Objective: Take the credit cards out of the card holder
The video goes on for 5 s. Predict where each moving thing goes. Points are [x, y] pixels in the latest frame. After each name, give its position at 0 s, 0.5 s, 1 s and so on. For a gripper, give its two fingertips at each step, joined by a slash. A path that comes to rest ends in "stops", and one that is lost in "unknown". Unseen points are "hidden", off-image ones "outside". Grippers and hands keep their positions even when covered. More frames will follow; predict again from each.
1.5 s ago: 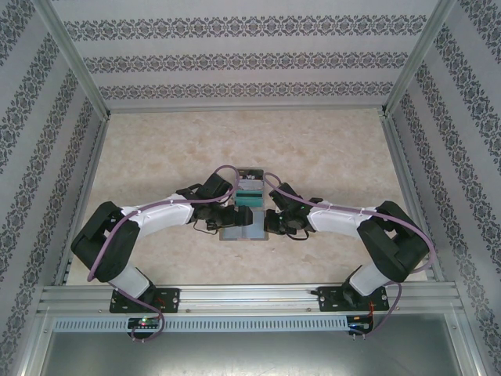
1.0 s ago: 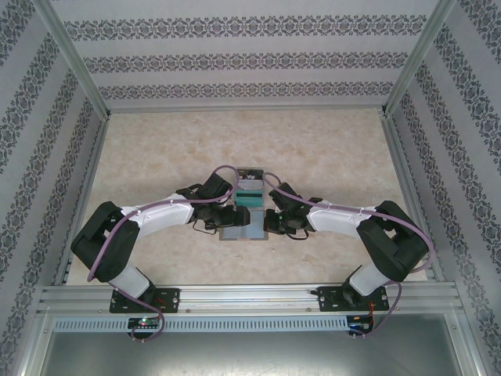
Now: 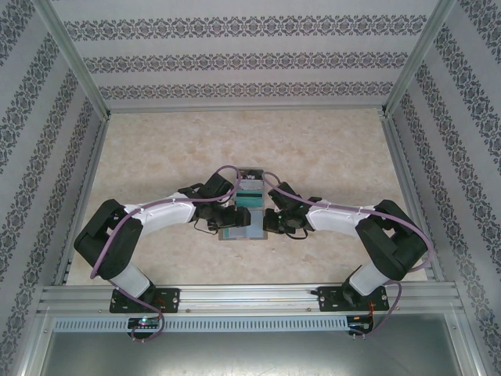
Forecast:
robot's left gripper: [228, 226]/[248, 224] [230, 224]/[253, 221] [230, 224]/[253, 222] [225, 218]/[238, 218] [223, 224]/[226, 224] [221, 226]/[224, 226] stops
robot's right gripper: [266, 227]/[267, 227] [266, 227]/[267, 227] [266, 226]/[266, 226] [264, 220]/[265, 220] [244, 218]/[246, 218] [241, 221]/[244, 222] stops

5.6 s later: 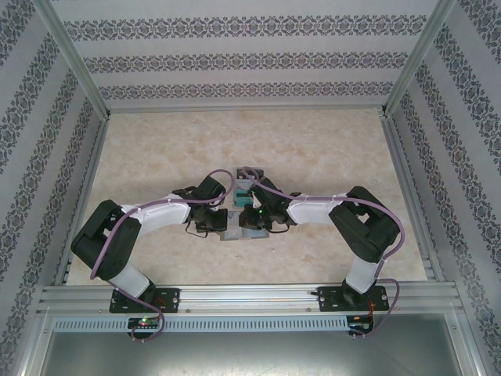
white patterned card: [234, 225] [238, 224] [239, 224] [240, 223] [252, 217] [259, 203] [259, 193] [255, 189] [251, 186] stops
robot's left gripper: [224, 228]/[224, 228] [223, 228]/[223, 228] [223, 228]/[223, 228] [223, 228]/[223, 228] [223, 228]/[223, 228] [218, 214]/[228, 214] [189, 202]/[217, 200] [176, 206]/[204, 201] [174, 207]/[202, 202] [175, 208]/[203, 204] [178, 210]/[206, 205]
robot's right gripper: [240, 225]/[241, 225] [247, 224]/[247, 224] [243, 223]/[246, 224] [247, 221]/[247, 221] [260, 220]/[260, 220] [265, 199]/[265, 198] [257, 179]/[257, 179] [253, 180]/[253, 180] [253, 182]/[253, 181] [251, 182]/[253, 177] [260, 155]/[261, 154]

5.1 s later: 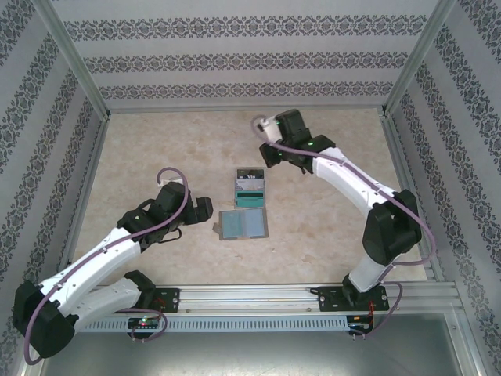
robot's left gripper: [179, 209]/[207, 205] [189, 212]/[214, 207] [210, 221]/[223, 218] [217, 224]/[228, 221] [219, 224]/[229, 222] [221, 226]/[230, 224] [226, 226]/[235, 224] [226, 223]/[244, 219] [238, 218]/[251, 216] [246, 219]/[256, 217] [227, 215]/[227, 215]
robot's right gripper: [264, 151]/[264, 150] [263, 169]/[264, 169] [262, 216]/[263, 217] [268, 221]/[268, 221] [268, 222]/[268, 223] [267, 223]/[267, 223] [267, 223]/[267, 223] [266, 223]/[266, 223] [266, 223]/[266, 223] [265, 215]/[265, 215] [244, 215]/[245, 215]

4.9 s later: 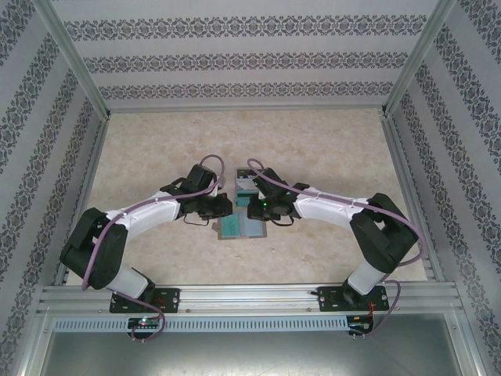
robot's left gripper: [231, 212]/[232, 212] [223, 223]/[223, 223] stops
robot's right gripper: [251, 214]/[251, 214] [237, 220]/[238, 220] [236, 222]/[239, 223] [235, 223]/[239, 223] [237, 224]/[241, 225] [236, 225]/[239, 225] [241, 224]/[241, 224] [242, 223]/[245, 224] [237, 223]/[241, 224] [238, 223]/[238, 224] [246, 223]/[246, 223]

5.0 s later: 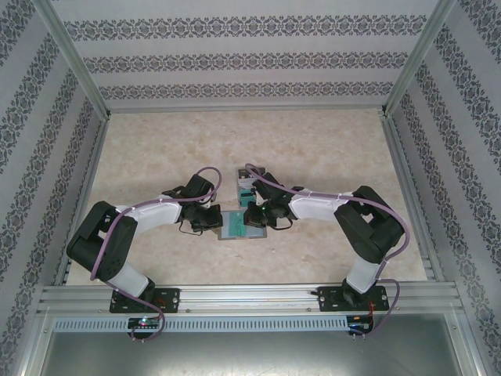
teal card: [238, 223] [245, 213] [252, 202] [257, 194] stops
robot's left gripper: [221, 226]/[221, 226] [221, 226]/[221, 226] [216, 219]/[221, 218] [190, 203]/[215, 196] [176, 208]/[202, 200] [175, 209]/[202, 201] [175, 210]/[201, 203] [174, 210]/[201, 202] [174, 210]/[200, 202] [166, 201]/[194, 194] [135, 183]/[163, 178]
robot's right gripper: [246, 223]/[246, 223] [257, 218]/[257, 218] [259, 203]/[260, 202] [261, 185]/[261, 185] [259, 184]/[259, 184] [255, 189]/[255, 189] [257, 193]/[257, 193] [256, 195]/[258, 187] [259, 184]/[268, 170] [302, 174]/[332, 172] [331, 171]/[360, 176]

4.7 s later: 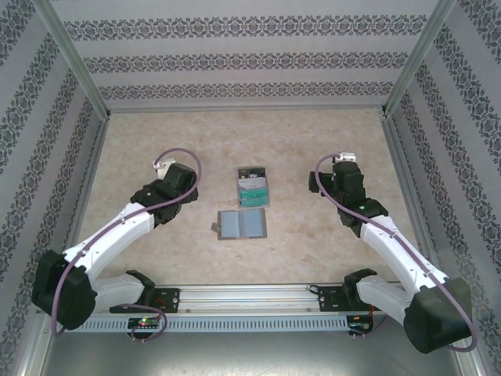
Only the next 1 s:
robot's left gripper: [157, 189]/[187, 185] [129, 182]/[157, 175] [141, 178]/[168, 175]
robot's right gripper: [317, 174]/[346, 176] [334, 169]/[362, 174] [330, 171]/[358, 174]

